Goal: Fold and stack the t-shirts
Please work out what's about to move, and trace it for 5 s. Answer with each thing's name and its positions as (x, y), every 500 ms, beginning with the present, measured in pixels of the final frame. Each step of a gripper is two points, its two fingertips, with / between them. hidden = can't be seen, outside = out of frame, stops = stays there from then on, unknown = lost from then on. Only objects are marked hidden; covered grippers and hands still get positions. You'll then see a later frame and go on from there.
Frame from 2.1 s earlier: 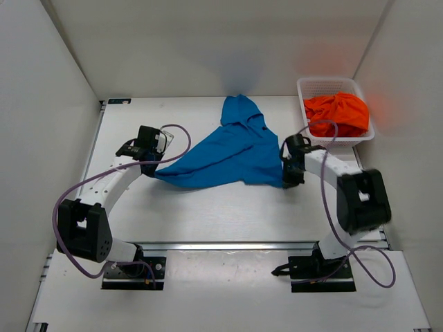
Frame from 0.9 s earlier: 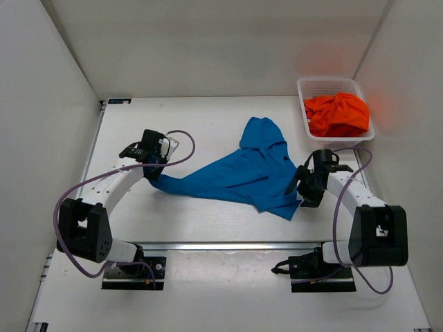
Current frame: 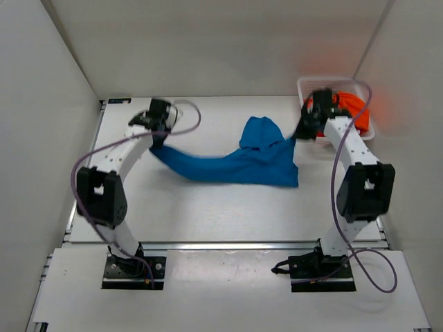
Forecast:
blue t-shirt: (240, 159) (222, 101) (214, 147) (215, 166) (219, 122) (224, 116) (220, 154) (218, 154) (216, 151) stops
left gripper: (152, 148)/(155, 147) (151, 119)/(153, 118) (147, 180)/(150, 178) (147, 170)/(150, 169) (157, 113)/(160, 112) (156, 127)/(158, 126) (147, 186)/(150, 184) (145, 187)/(148, 186) (152, 173)/(155, 171) (150, 174)/(153, 173) (136, 172)/(150, 177)
right gripper: (293, 136)/(295, 138) (306, 111)/(308, 114) (287, 173)/(289, 176) (287, 151)/(289, 154) (297, 81)/(299, 84) (299, 126)/(300, 129) (288, 180)/(290, 183) (280, 166)/(282, 168) (276, 146)/(278, 149) (274, 142)/(278, 145) (274, 150)/(288, 152)

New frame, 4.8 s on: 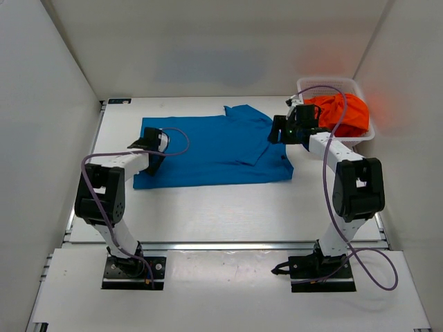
blue t-shirt: (215, 149) (215, 149) (215, 149) (218, 156) (221, 166) (223, 176) stops
left gripper: (143, 169)/(153, 175) (122, 179)/(143, 182) (133, 180)/(144, 181) (137, 188)/(144, 189) (139, 200)/(145, 200) (129, 205)/(152, 209) (125, 202)/(150, 208) (125, 202)/(150, 207) (125, 202)/(150, 207) (125, 199)/(150, 205) (127, 185)/(150, 191)
right gripper: (269, 141)/(283, 143) (282, 167)/(297, 170) (279, 172)/(294, 177) (286, 182)/(293, 185) (292, 193)/(297, 195) (294, 193)/(306, 194) (260, 194)/(271, 190) (255, 200)/(264, 196) (258, 199)/(262, 198) (257, 188)/(262, 186) (246, 160)/(258, 156)

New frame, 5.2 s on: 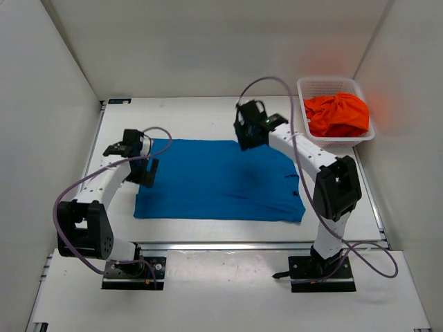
blue t-shirt: (223, 177) (223, 177) (223, 177) (223, 176) (222, 178) (222, 179) (222, 181) (218, 190) stops
left gripper: (127, 181)/(150, 187) (134, 148)/(155, 147) (138, 141)/(158, 139) (140, 140)/(159, 138) (142, 147)/(156, 145) (143, 154)/(152, 152) (145, 161)/(149, 160) (142, 164)/(145, 163) (142, 167)/(145, 166) (144, 187)/(146, 186) (139, 189)/(146, 191)
right gripper: (242, 150)/(257, 146) (252, 123)/(270, 124) (258, 125)/(276, 129) (261, 122)/(278, 127) (264, 125)/(277, 129) (268, 130)/(276, 132) (271, 135)/(275, 136) (274, 160)/(277, 160) (279, 173)/(283, 174) (279, 185)/(282, 187) (270, 186)/(281, 187)

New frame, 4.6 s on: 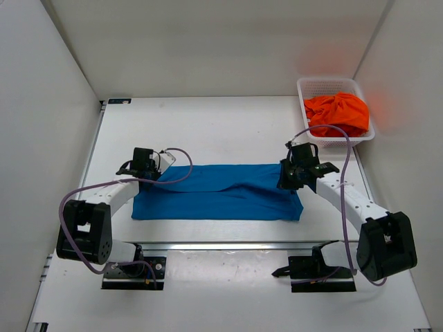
left gripper: (144, 190)/(147, 189) (139, 189)/(146, 191) (136, 189)/(145, 193) (134, 191)/(143, 194) (135, 191)/(143, 194) (137, 191)/(145, 194) (139, 189)/(148, 192) (139, 189)/(148, 193) (137, 190)/(147, 194) (137, 182)/(146, 185) (138, 173)/(146, 176)
right gripper: (279, 187)/(282, 188) (269, 186)/(281, 187) (258, 184)/(272, 184) (247, 181)/(258, 180) (245, 189)/(251, 188) (242, 201)/(248, 200) (249, 205)/(258, 203) (272, 196)/(279, 199) (277, 207)/(284, 209) (280, 192)/(286, 194) (283, 176)/(289, 178)

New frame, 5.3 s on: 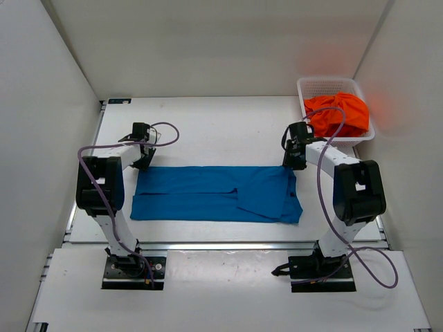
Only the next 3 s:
blue t-shirt: (217, 194) (221, 193) (222, 193) (221, 192) (211, 187) stops
left gripper: (138, 168)/(146, 170) (137, 171)/(145, 172) (138, 167)/(146, 169) (150, 166)/(154, 167) (141, 182)/(145, 182) (137, 195)/(141, 195) (141, 201)/(146, 202)
right gripper: (285, 167)/(291, 169) (291, 166)/(298, 170) (288, 166)/(299, 171) (286, 167)/(291, 169) (262, 139)/(267, 140) (281, 144)/(293, 150) (287, 174)/(296, 184)

